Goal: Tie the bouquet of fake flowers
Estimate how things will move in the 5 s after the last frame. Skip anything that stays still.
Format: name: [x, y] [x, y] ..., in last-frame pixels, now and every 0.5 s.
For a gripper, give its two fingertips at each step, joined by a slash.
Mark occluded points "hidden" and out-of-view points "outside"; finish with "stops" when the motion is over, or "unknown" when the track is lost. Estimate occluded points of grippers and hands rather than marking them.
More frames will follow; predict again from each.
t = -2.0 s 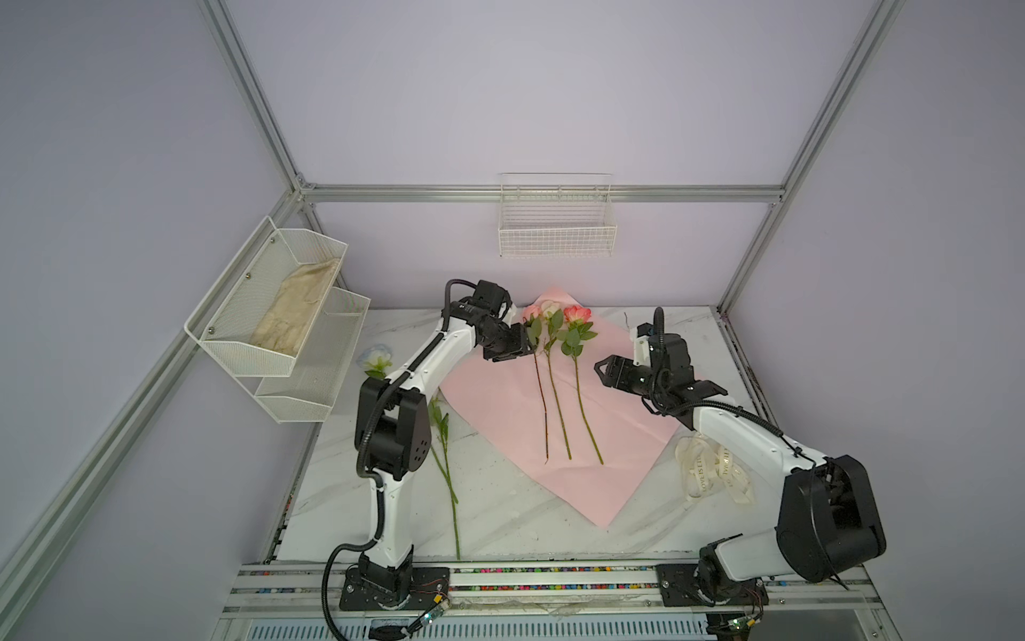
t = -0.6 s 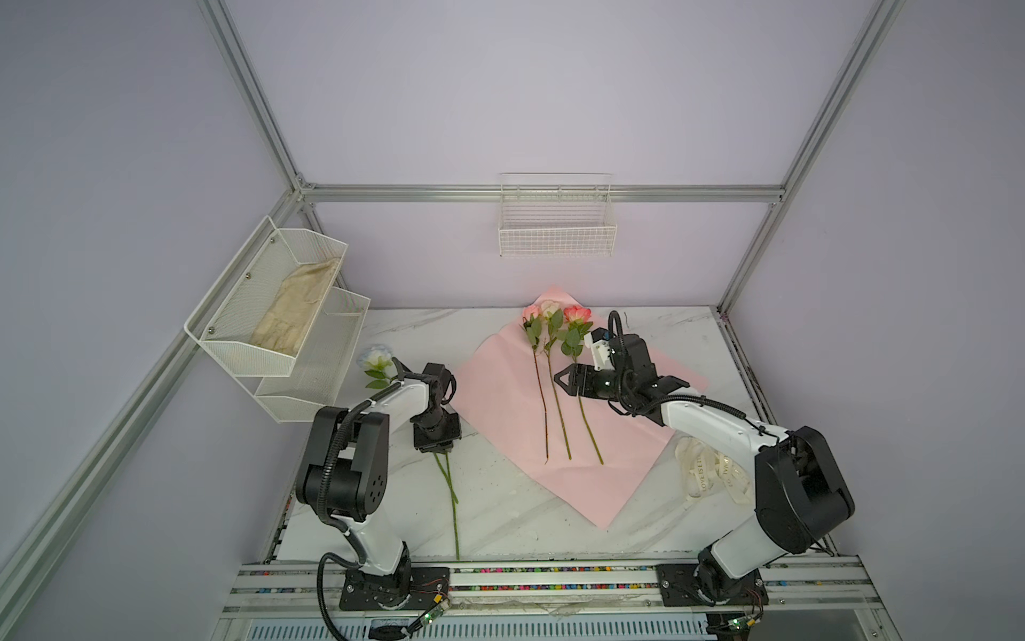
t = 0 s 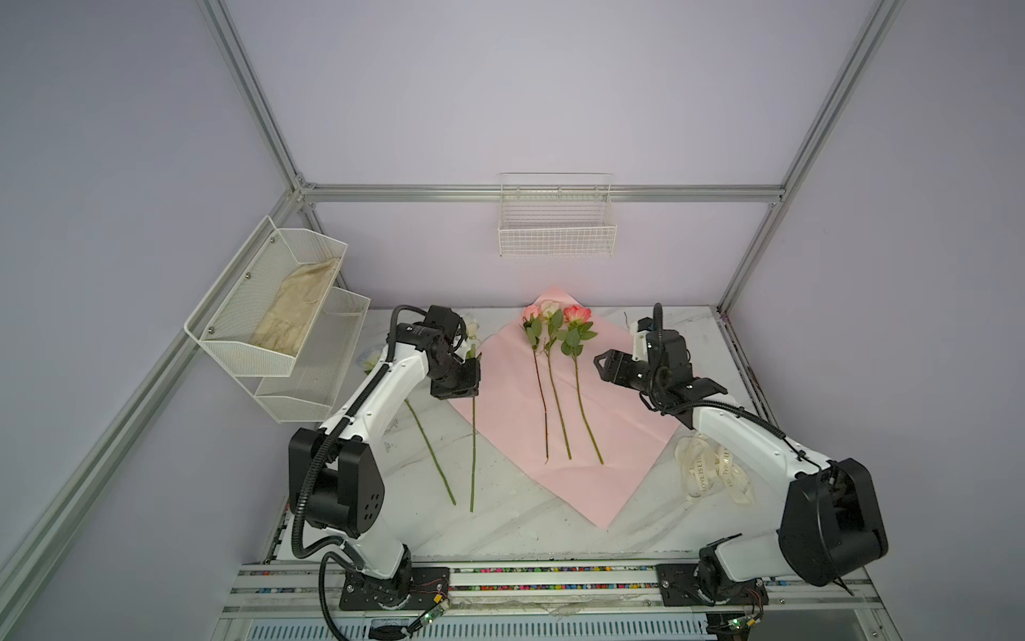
white fake flower: [472, 410] [519, 395] [566, 380] [577, 379] stops
pale blue fake flower: [407, 417] [407, 417] [407, 417] [407, 417] [407, 417] [407, 417] [407, 417] [405, 419] [411, 414] [459, 395] [535, 365]
robot's left gripper: [478, 393]/[480, 393] [562, 357]/[564, 356] [577, 361]/[579, 360] [572, 362]/[583, 357] [453, 372]/[470, 366] [405, 416]/[421, 408] [399, 400]/[413, 394] [398, 401]/[406, 398] [407, 399]/[408, 399] [454, 369]/[455, 368] [539, 335]/[539, 335]
robot's right gripper: [595, 360]/[617, 366] [605, 362]/[627, 370] [602, 367]/[623, 375] [602, 367]/[623, 375] [571, 370]/[590, 374] [518, 388]/[539, 386] [512, 393]/[534, 391] [515, 396]/[538, 393] [524, 395]/[548, 392] [584, 371]/[610, 378] [603, 368]/[627, 379]

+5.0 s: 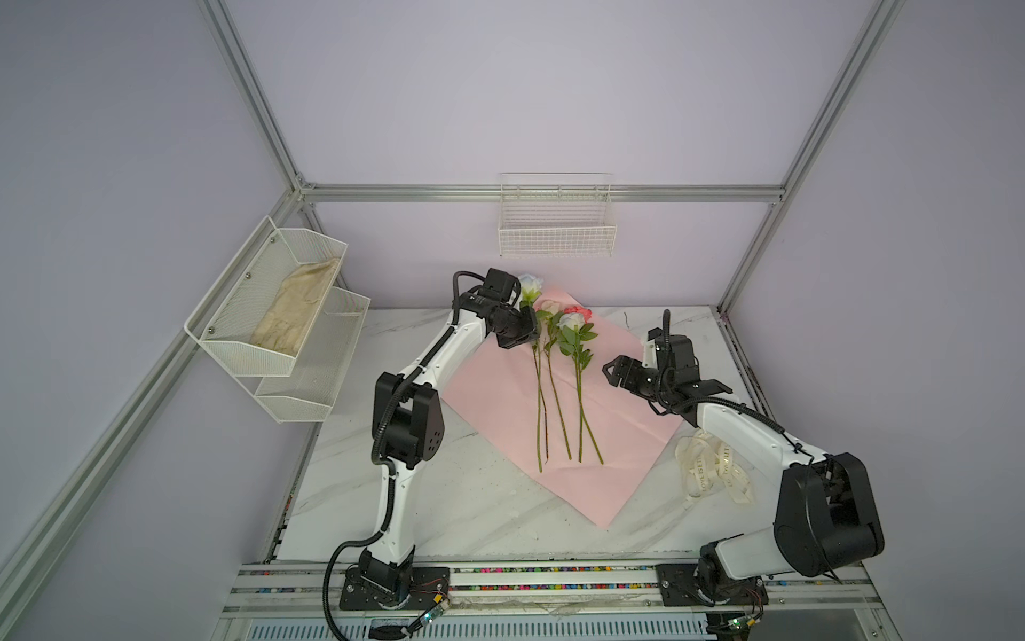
pale blue fake flower: [535, 365] [554, 375] stops
robot's left gripper: [539, 335]/[539, 335] [556, 347]/[557, 347] [555, 347]/[558, 345] [550, 349]/[561, 343] [515, 377]/[535, 377] [475, 408]/[511, 412] [476, 408]/[515, 417] [520, 442]/[545, 455] [540, 441]/[565, 455] [557, 446]/[565, 450] [561, 438]/[562, 439]
robot's right gripper: [603, 368]/[627, 379] [599, 373]/[623, 384] [596, 378]/[619, 389] [607, 371]/[636, 382] [625, 432]/[652, 451] [618, 484]/[638, 504] [604, 472]/[616, 493] [598, 429]/[606, 452] [593, 417]/[603, 439] [593, 414]/[605, 437] [610, 420]/[628, 437]

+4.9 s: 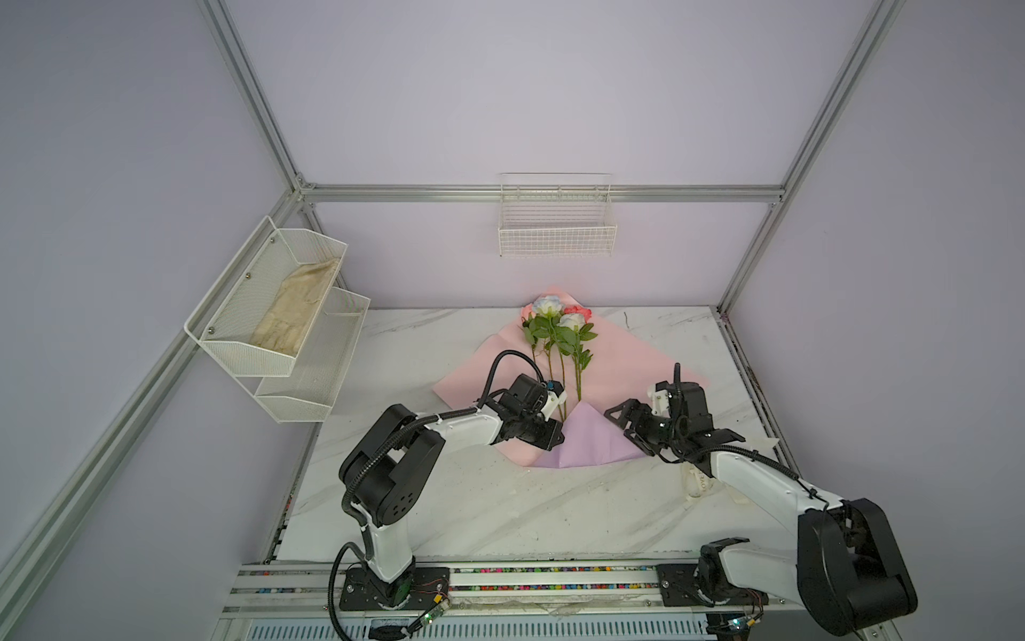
robot's left gripper: [562, 439]/[563, 440] [553, 440]/[554, 440] [552, 441]/[553, 441] [552, 441]/[552, 441] [543, 437]/[553, 439] [553, 436]/[560, 437] [532, 463]/[537, 464] [527, 464]/[534, 465] [526, 465]/[531, 466] [525, 465]/[530, 466] [518, 459]/[527, 460]
robot's right gripper: [606, 414]/[624, 432] [622, 432]/[631, 438] [626, 447]/[633, 451] [619, 434]/[626, 437] [614, 455]/[618, 456] [614, 455]/[619, 456] [613, 453]/[620, 456] [619, 454]/[627, 457] [577, 430]/[584, 433] [544, 454]/[550, 456] [543, 459]/[548, 459]

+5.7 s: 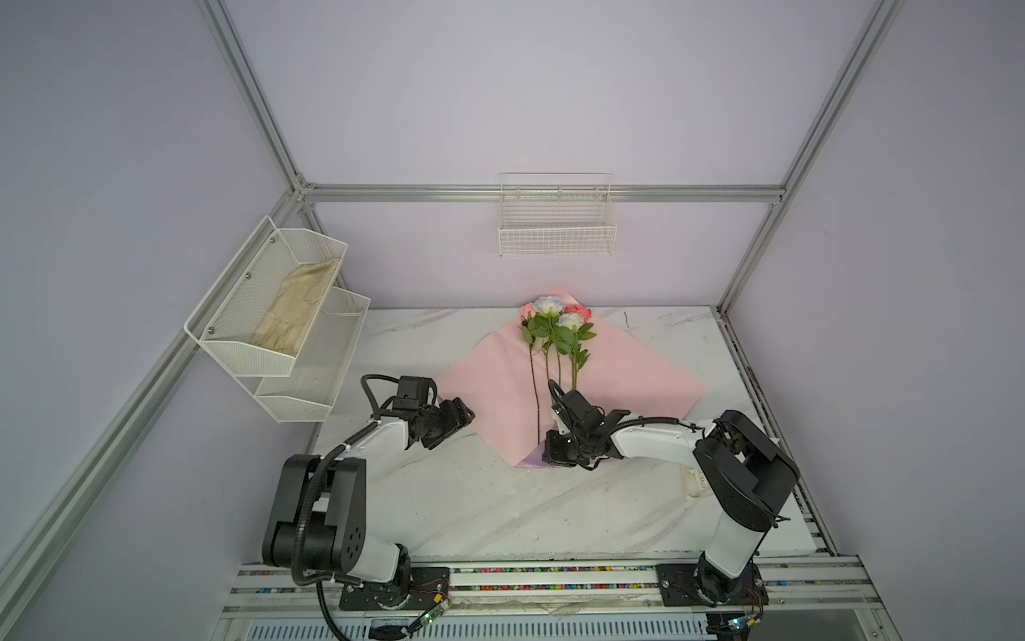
pink and purple wrapping paper: [567, 386] [567, 386] [568, 386] [572, 385] [577, 385] [589, 385] [594, 385] stops
robot's left gripper: [450, 432]/[473, 416] [446, 405]/[466, 388] [466, 393]/[479, 377] [490, 404]/[498, 397] [496, 407]/[497, 407] [517, 391]/[517, 390] [540, 381]/[540, 381] [556, 381]/[556, 381] [567, 384]/[568, 384] [571, 389]/[572, 389] [566, 387]/[579, 384]
robot's right gripper: [543, 458]/[548, 459] [543, 457]/[548, 458] [543, 457]/[548, 458] [543, 457]/[548, 458] [544, 455]/[550, 457] [551, 457]/[557, 459] [553, 454]/[559, 456] [570, 432]/[584, 439] [560, 410]/[579, 419] [564, 411]/[571, 414] [571, 413]/[572, 414]

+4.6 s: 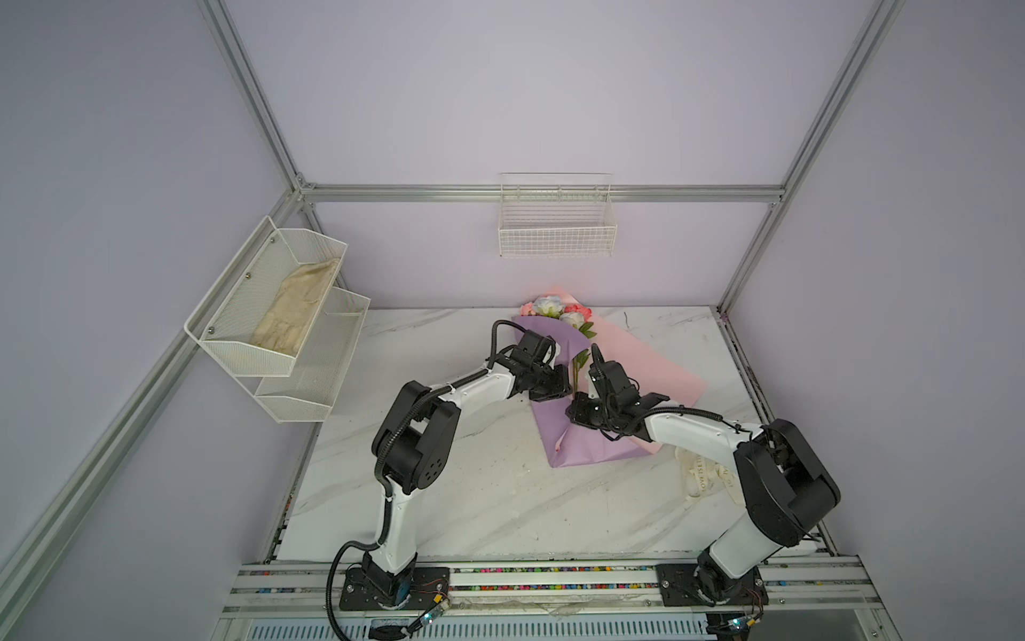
robot's left gripper: [571, 391]/[573, 390] [565, 379]/[581, 376] [537, 385]/[548, 380] [554, 398]/[562, 393] [561, 414]/[568, 411] [561, 415]/[568, 412] [559, 418]/[568, 414] [538, 377]/[545, 374] [539, 381]/[546, 378] [525, 354]/[531, 351] [511, 333]/[519, 327]
robot's right gripper: [565, 411]/[570, 413] [575, 415]/[576, 415] [578, 423]/[579, 424] [579, 426]/[582, 428] [582, 417]/[595, 423] [559, 441]/[559, 442] [562, 459]/[563, 459] stops

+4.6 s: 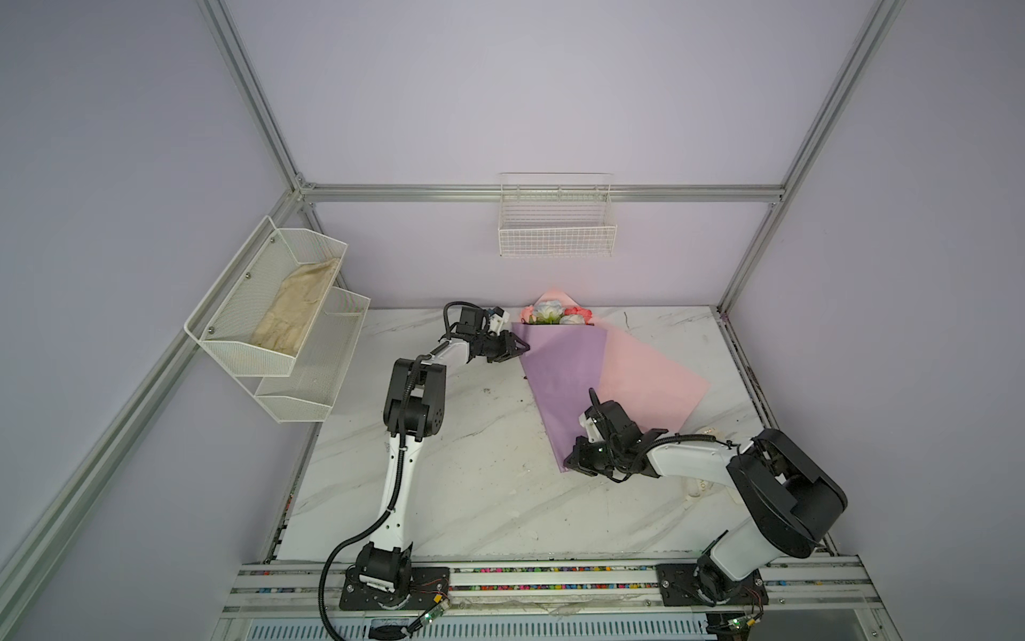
pink and purple wrapping paper: [601, 388] [604, 388] [604, 388] [602, 388] [602, 388] [602, 386] [604, 384] [593, 381] [581, 378] [571, 377] [563, 378]
robot's left gripper: [523, 350]/[529, 347] [511, 331]/[519, 325] [554, 359]/[562, 358] [588, 446]/[595, 447] [593, 461]/[599, 462] [602, 462]/[608, 464] [602, 462]/[607, 464] [603, 462]/[607, 463] [603, 450]/[604, 450] [577, 436]/[585, 436] [541, 429]/[554, 425]
robot's right gripper: [566, 463]/[567, 464] [566, 463]/[566, 463] [585, 425]/[589, 427] [660, 438]/[667, 445] [661, 437]/[670, 448] [658, 435]/[667, 447] [654, 420]/[659, 428] [654, 406]/[655, 407] [621, 382]/[622, 382] [597, 385]/[598, 385] [559, 398]/[560, 398]

